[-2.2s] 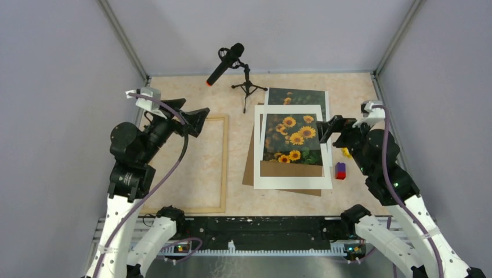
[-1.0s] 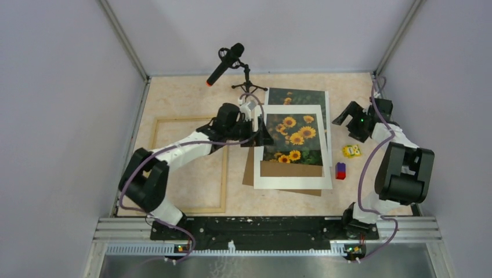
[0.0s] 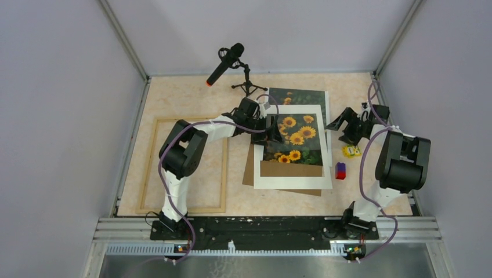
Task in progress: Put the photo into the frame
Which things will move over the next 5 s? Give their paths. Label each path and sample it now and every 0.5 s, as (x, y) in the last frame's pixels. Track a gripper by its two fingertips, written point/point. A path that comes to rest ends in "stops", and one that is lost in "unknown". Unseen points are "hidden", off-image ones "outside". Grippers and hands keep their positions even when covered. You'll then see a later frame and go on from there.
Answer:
robot's right gripper: (327, 127)/(339, 138) (324, 127)/(334, 138) (324, 127)/(334, 138) (325, 135)/(337, 147) (330, 133)/(343, 144) (323, 130)/(334, 140) (321, 132)/(330, 142) (323, 134)/(334, 144) (323, 136)/(334, 145) (324, 138)/(331, 149) (324, 139)/(325, 141)

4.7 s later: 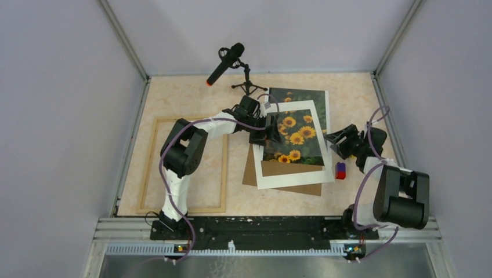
clear plastic sheet: (295, 124) (295, 124) (303, 121) (315, 115) (323, 112) (317, 114) (291, 126) (243, 130) (230, 151) (224, 160) (219, 160)
wooden picture frame: (186, 164) (186, 164) (186, 164) (186, 164) (185, 164) (188, 162) (200, 157) stops
robot's left gripper: (267, 145)/(282, 143) (262, 141)/(279, 141) (229, 149)/(247, 150) (228, 165)/(238, 164) (218, 160)/(238, 158) (219, 169)/(237, 166) (234, 144)/(252, 142) (174, 115)/(197, 112) (168, 119)/(192, 116) (184, 128)/(207, 127) (183, 117)/(207, 119)
robot's right gripper: (325, 136)/(331, 145) (325, 136)/(325, 136) (337, 128)/(337, 128) (338, 116)/(338, 117) (339, 112)/(339, 112) (332, 114)/(333, 114) (305, 117)/(305, 117) (240, 123)/(240, 123) (249, 149)/(249, 149) (261, 168)/(262, 168) (253, 181)/(262, 182)

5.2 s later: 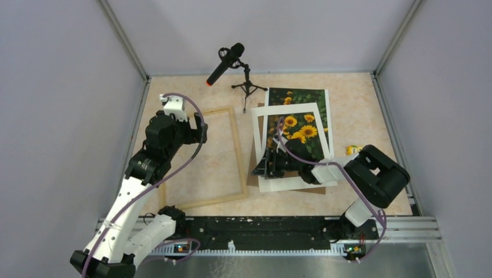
clear plastic sheet: (217, 159) (211, 156) (207, 155) (203, 155) (202, 155) stops
robot's left gripper: (182, 123)/(206, 125) (178, 129)/(201, 129) (176, 129)/(200, 129) (175, 130)/(199, 129) (175, 130)/(199, 129) (175, 130)/(199, 129) (175, 130)/(199, 129) (175, 130)/(199, 129) (174, 130)/(198, 129) (176, 130)/(199, 127) (143, 156)/(159, 140)
robot's right gripper: (251, 173)/(260, 174) (248, 166)/(249, 166) (240, 163)/(240, 163) (235, 163)/(235, 163) (232, 161)/(232, 161) (231, 161)/(231, 161) (231, 161)/(231, 161) (229, 157)/(229, 157) (225, 159)/(226, 159) (224, 157)/(225, 157) (224, 161)/(224, 161)

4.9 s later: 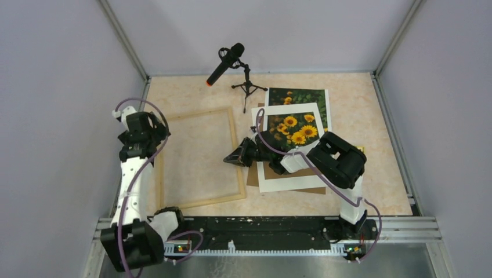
clear plastic sheet: (198, 157) (200, 156) (203, 156) (206, 155) stops
wooden picture frame: (198, 157) (201, 157) (204, 156) (206, 155) stops
robot's left gripper: (144, 146)/(162, 132) (146, 172)/(157, 154) (163, 168)/(170, 150) (165, 167)/(173, 150) stops

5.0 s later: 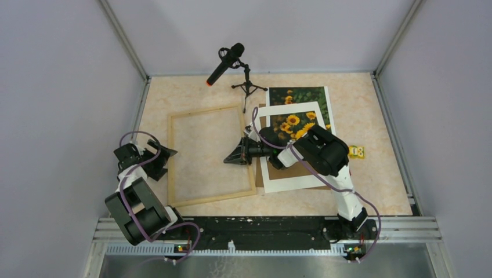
robot's right gripper: (223, 160)/(224, 160) (222, 157)/(222, 157) (219, 151)/(219, 151) (217, 149)/(217, 149) (215, 148)/(215, 148) (216, 151)/(216, 151) (213, 143)/(213, 143) (216, 149)/(216, 149) (222, 160)/(222, 160) (225, 162)/(225, 162) (228, 160)/(228, 160)

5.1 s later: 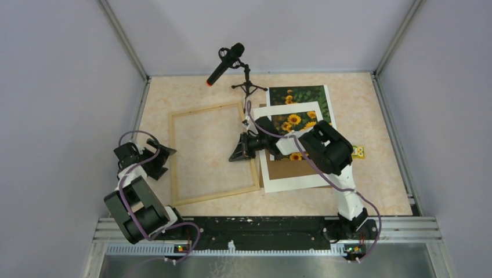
robot's right gripper: (229, 159)/(229, 159) (229, 156)/(229, 156) (231, 156)/(231, 156) (233, 155)/(233, 155) (231, 154)/(231, 154) (227, 151)/(227, 151) (225, 148)/(225, 148) (225, 148)/(225, 148) (225, 148)/(225, 148) (225, 151)/(229, 154) (223, 150)/(223, 150)

